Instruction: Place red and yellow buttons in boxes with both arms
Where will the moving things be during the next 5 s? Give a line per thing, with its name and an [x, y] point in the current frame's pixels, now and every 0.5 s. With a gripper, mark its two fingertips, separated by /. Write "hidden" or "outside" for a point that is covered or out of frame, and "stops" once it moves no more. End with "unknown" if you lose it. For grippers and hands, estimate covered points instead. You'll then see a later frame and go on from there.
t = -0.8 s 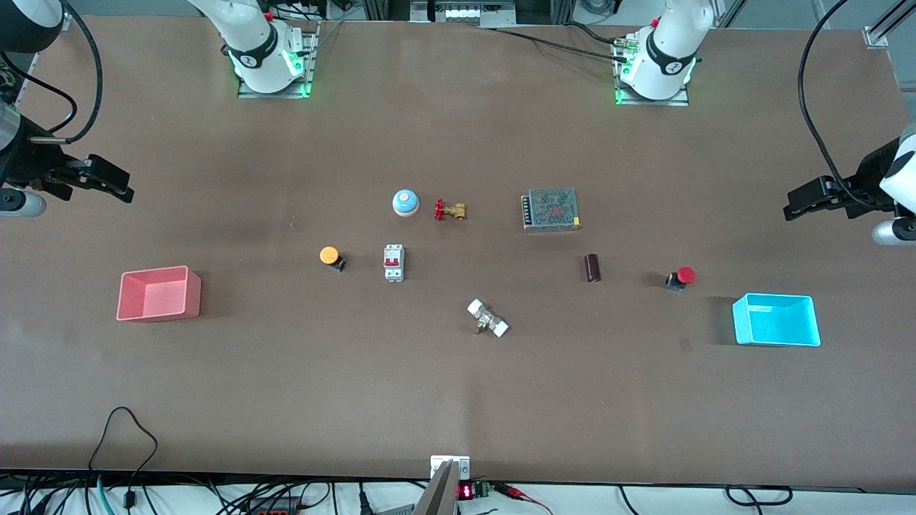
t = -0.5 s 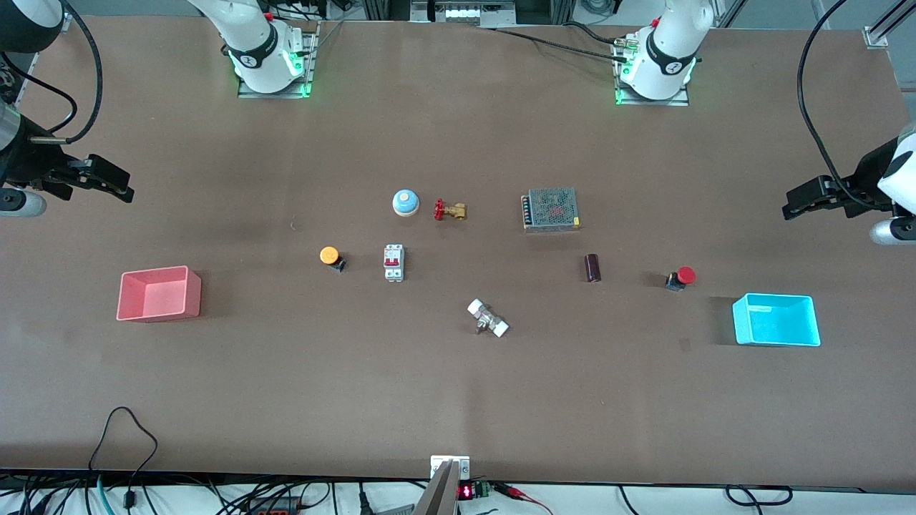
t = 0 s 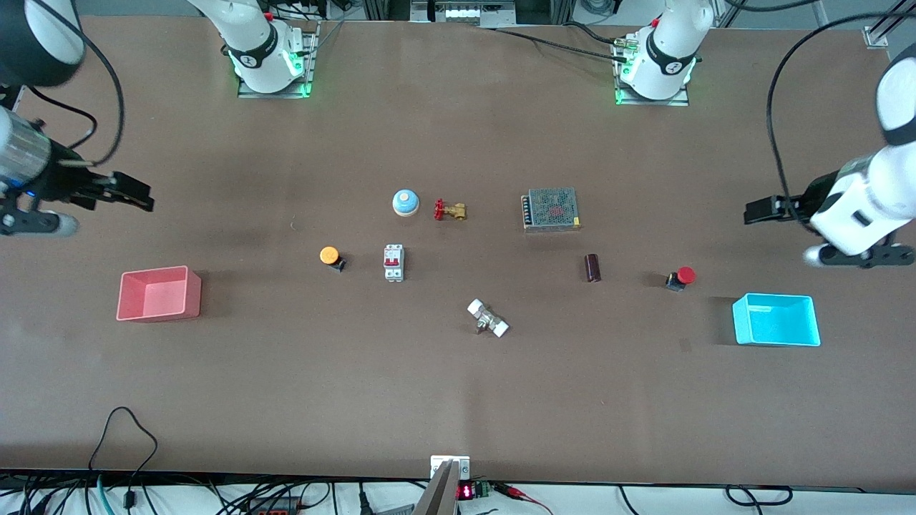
yellow push button: [332, 257] [332, 257] [332, 257] [332, 257] [332, 257] [332, 257] [332, 257] [332, 257] [332, 257] [332, 257] [313, 258]
red push button: [680, 278] [680, 278] [680, 278] [680, 278] [680, 278] [698, 280] [736, 285] [774, 290] [788, 304] [794, 316] [784, 315]
robot's left gripper: [747, 219]/[798, 219] [696, 261]/[739, 262] [672, 269]/[711, 271] [662, 271]/[699, 276] [663, 273]/[695, 277] [669, 274]/[685, 277] [685, 280]/[701, 282] [751, 280]/[770, 282] [771, 300]/[789, 301] [786, 314]/[803, 314] [773, 310]/[789, 309]
robot's right gripper: [97, 205]/[149, 206] [173, 240]/[218, 239] [223, 241]/[265, 248] [278, 253]/[318, 261] [290, 254]/[328, 263] [300, 255]/[338, 262] [303, 256]/[339, 265] [312, 252]/[347, 262] [313, 252]/[348, 261] [320, 254]/[343, 260] [324, 256]/[339, 260]

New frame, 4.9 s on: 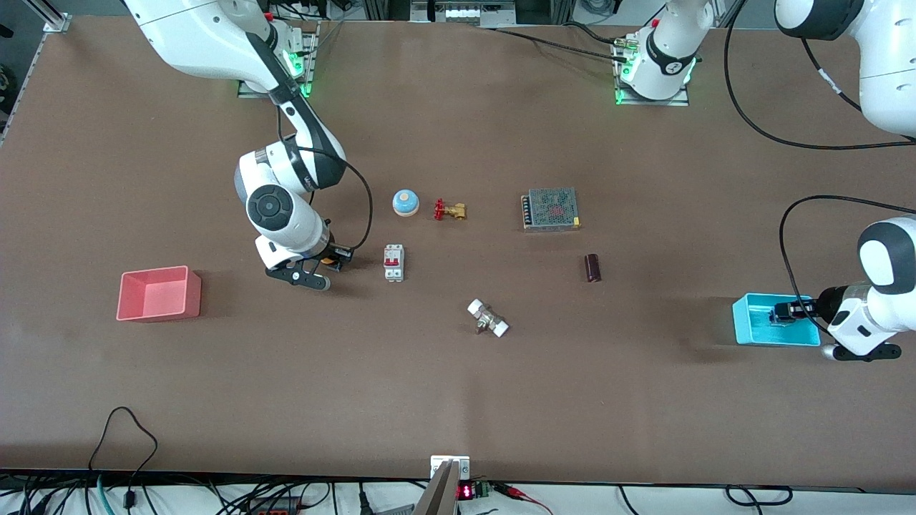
yellow push button: [332, 257] [253, 261] [179, 262] [133, 266] [145, 284] [151, 287] stops
robot's left gripper: [776, 311]/[792, 310] [768, 312]/[785, 311] [763, 316]/[779, 315] [759, 320]/[791, 319] [777, 322]/[818, 322] [792, 288]/[844, 293] [786, 241]/[841, 241] [787, 223]/[842, 222] [783, 213]/[838, 212] [786, 210]/[842, 209] [788, 208]/[843, 207]
robot's right gripper: [324, 256]/[339, 260] [281, 266]/[297, 268] [148, 260]/[168, 257] [126, 265]/[144, 262] [136, 281]/[153, 278] [146, 285]/[163, 282] [148, 285]/[165, 282] [147, 286]/[166, 283] [143, 291]/[170, 286] [128, 297]/[168, 290] [101, 279]/[148, 269]

